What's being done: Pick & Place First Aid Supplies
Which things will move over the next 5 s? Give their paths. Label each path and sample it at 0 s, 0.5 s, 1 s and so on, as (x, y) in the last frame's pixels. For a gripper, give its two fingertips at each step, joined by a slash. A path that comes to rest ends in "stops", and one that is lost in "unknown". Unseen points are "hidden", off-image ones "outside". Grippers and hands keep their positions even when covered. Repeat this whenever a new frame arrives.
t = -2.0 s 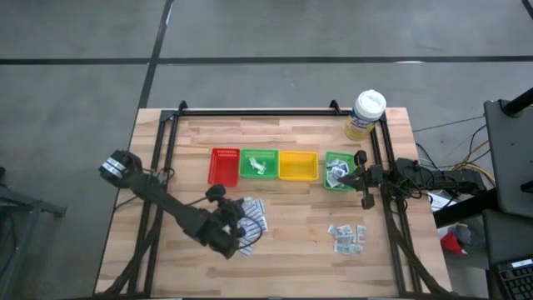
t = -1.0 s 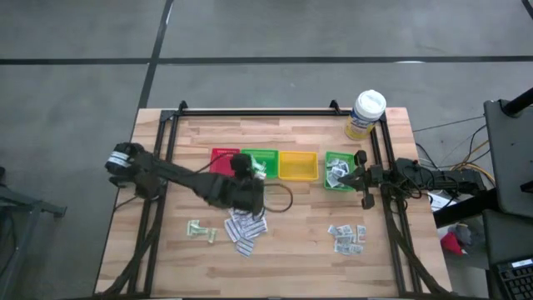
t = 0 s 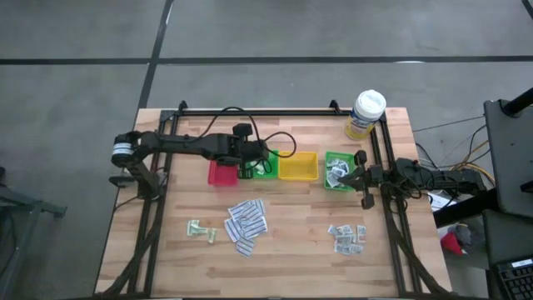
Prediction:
robot's left gripper: (252, 147)/(252, 147) (257, 151)/(257, 151) (259, 158)/(259, 158) (259, 160)/(259, 160) (257, 154)/(257, 162) (241, 163)/(243, 171) (222, 202)/(227, 209) (210, 224)/(217, 229) (211, 231)/(217, 236) (217, 236)/(223, 240) (216, 236)/(223, 240)

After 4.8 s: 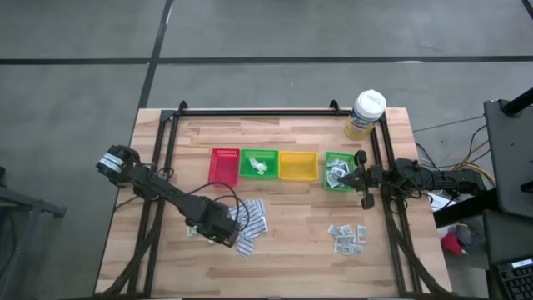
robot's left gripper: (216, 236)/(223, 240) (215, 235)/(221, 238) (215, 237)/(222, 239) (218, 237)/(220, 238) (221, 237)/(222, 237) (221, 236)/(221, 236) (219, 227)/(219, 227) (220, 228)/(220, 228) (222, 227)/(222, 227) (221, 227)/(226, 229) (222, 227)/(229, 229)

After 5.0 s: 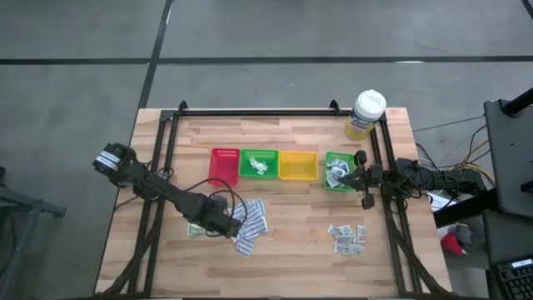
robot's left gripper: (222, 227)/(229, 229) (220, 227)/(228, 229) (216, 229)/(224, 231) (216, 226)/(222, 228) (220, 226)/(222, 226) (223, 227)/(223, 227) (227, 209)/(227, 209) (242, 184)/(242, 184) (256, 158)/(256, 158) (264, 156)/(264, 156) (264, 160)/(264, 160)

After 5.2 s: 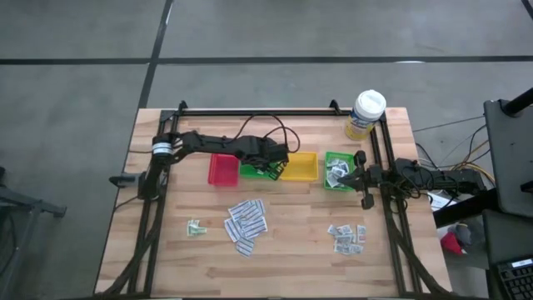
robot's left gripper: (264, 160)/(264, 160) (263, 160)/(264, 161) (259, 156)/(265, 161) (229, 170)/(236, 176) (214, 211)/(217, 219) (202, 225)/(204, 233) (199, 227)/(202, 235) (203, 227)/(205, 235) stops

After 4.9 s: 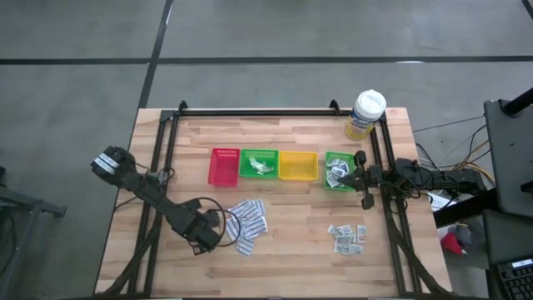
robot's left gripper: (203, 229)/(204, 233) (206, 232)/(206, 232) (214, 225)/(214, 225) (208, 228)/(208, 228) (209, 228)/(209, 228) (209, 228)/(209, 229) (209, 228)/(209, 228) (209, 227)/(210, 229) (210, 228)/(210, 228) (212, 227)/(212, 227) (208, 228)/(208, 228)

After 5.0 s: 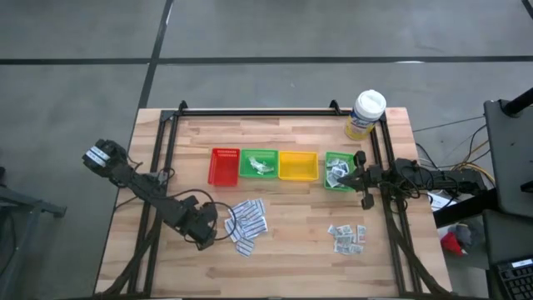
robot's left gripper: (208, 228)/(208, 228) (208, 228)/(208, 228) (208, 228)/(208, 228) (209, 228)/(209, 229) (209, 228)/(210, 230) (211, 226)/(211, 226) (230, 202)/(230, 202) (252, 166)/(252, 166) (260, 154)/(260, 154) (267, 161)/(267, 161) (265, 161)/(265, 161)

